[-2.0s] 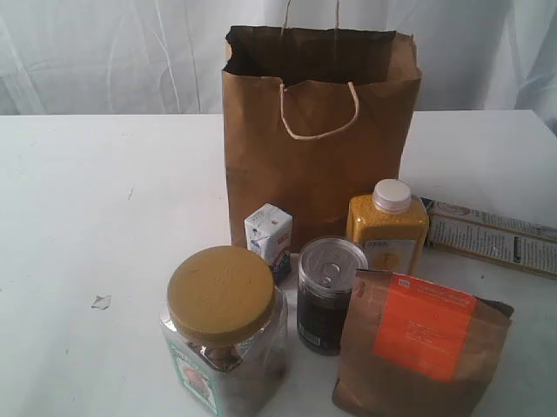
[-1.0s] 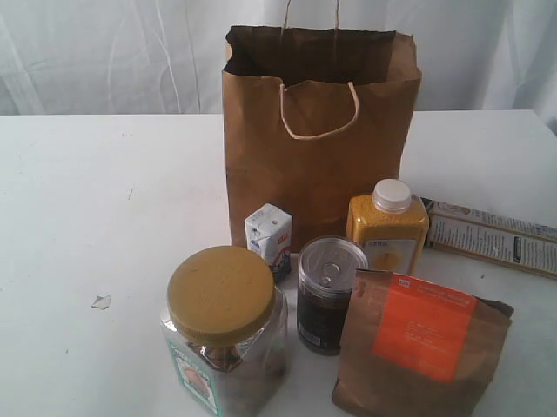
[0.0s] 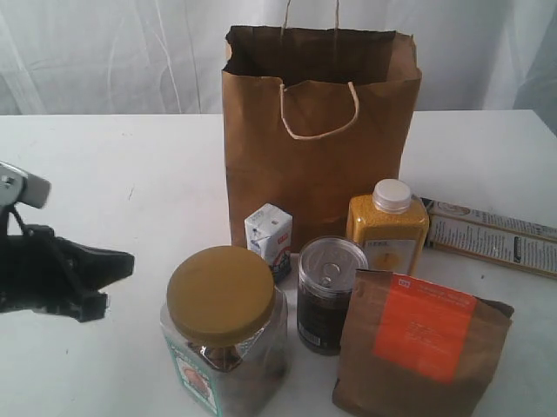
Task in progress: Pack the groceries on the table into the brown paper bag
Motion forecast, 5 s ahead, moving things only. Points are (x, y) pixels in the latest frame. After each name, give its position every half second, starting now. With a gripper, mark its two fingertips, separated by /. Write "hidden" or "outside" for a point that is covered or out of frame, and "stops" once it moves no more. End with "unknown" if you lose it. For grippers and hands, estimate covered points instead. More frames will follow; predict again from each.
clear nut jar with gold lid: (224, 332) (224, 332) (224, 332) (225, 332) (225, 332) (226, 332) (224, 329) (221, 328) (220, 321) (216, 311) (208, 278)
robot's left gripper: (134, 265)/(136, 266) (184, 256)/(186, 258) (130, 163)/(165, 175) (179, 250)/(206, 339) (181, 219)/(213, 307) (220, 246)/(249, 329) (217, 249)/(245, 334) (213, 248)/(242, 331) (210, 243)/(243, 321) (209, 236)/(245, 308) (192, 200)/(235, 273)

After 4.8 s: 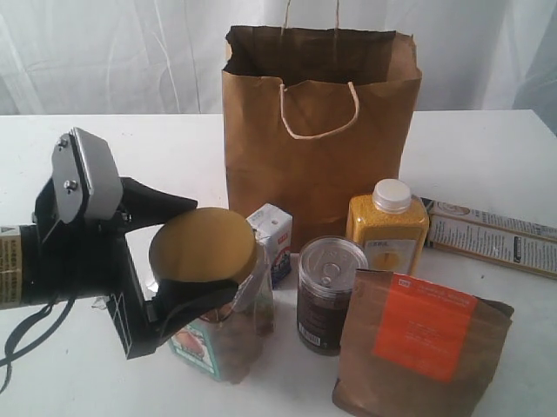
clear nut jar with gold lid: (211, 293) (204, 256) (56, 78) hidden hidden hidden (279, 5) (280, 17) (272, 28) (264, 32) (268, 34)
robot's left gripper: (195, 211)/(237, 282) (173, 168)/(222, 243) outside outside outside outside outside outside outside outside outside

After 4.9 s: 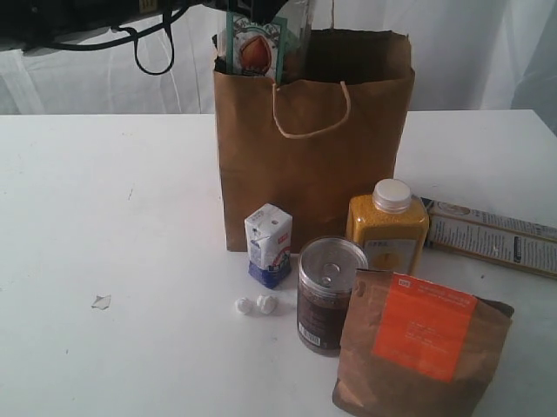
clear nut jar with gold lid: (266, 34) (277, 36) (283, 39) (282, 43) (289, 52) (289, 59) (290, 67) (289, 70) (288, 70) (276, 86) hidden
robot's left gripper: outside outside outside outside outside (278, 3)/(334, 22) (277, 3)/(333, 21) (277, 3)/(333, 21) (277, 3)/(333, 21) (237, 22)/(300, 6) (256, 17)/outside

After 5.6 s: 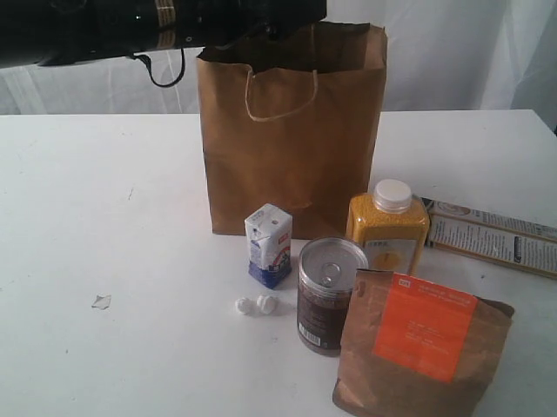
yellow grain bottle with white cap: (386, 239) (386, 239) (386, 239) (386, 239) (386, 239) (385, 239) (383, 237) (386, 242) (396, 246) (418, 239) (441, 232)
robot's left gripper: (271, 17)/outside outside outside outside outside outside outside outside outside outside outside
robot's right gripper: outside outside (504, 167)/(504, 167) (403, 226)/(413, 177) (406, 229)/(410, 172) (402, 240)/(402, 185) (374, 247)/(380, 207) (374, 255)/(377, 224) (383, 253)/(390, 225) (417, 246)/(431, 218) (429, 219)/(453, 196)

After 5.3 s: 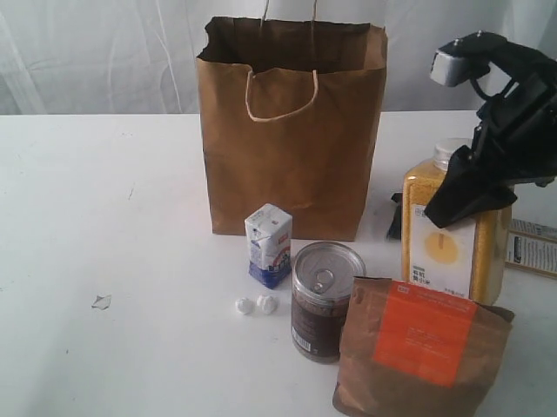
yellow grain bottle with white cap: (455, 228) (483, 86) (436, 35) (370, 7) (356, 15) (353, 37) (350, 57) hidden hidden hidden hidden
robot's right gripper: (428, 217)/(455, 197) (452, 63)/(489, 49) outside outside outside (337, 12)/(360, 7) (341, 40)/(364, 31) (337, 26)/(366, 16) (365, 4)/outside (496, 45)/(496, 45) (483, 110)/(483, 110)

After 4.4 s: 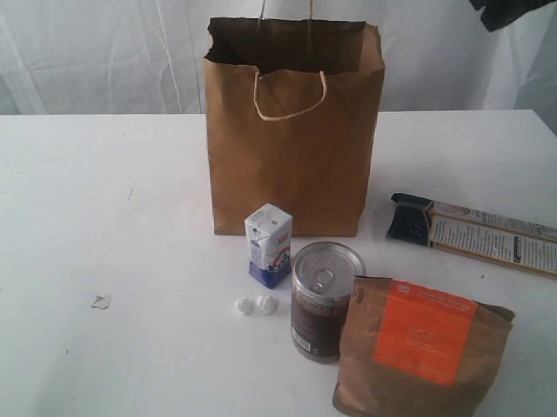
dark can with silver pull-tab lid: (326, 301) (326, 301) (326, 301) (326, 301) (326, 301) (326, 301) (327, 303) (327, 302) (328, 297) (308, 234) (268, 186)
robot's right gripper: (487, 28)/(489, 27) (481, 106)/(481, 106) (408, 143)/(408, 143) (335, 184)/(335, 184) (314, 207)/(314, 207) (307, 275)/(325, 232) (284, 284)/(307, 226) (313, 309)/(332, 250) (313, 310)/(331, 254) (301, 260)/(325, 206) (237, 207)/(283, 166)

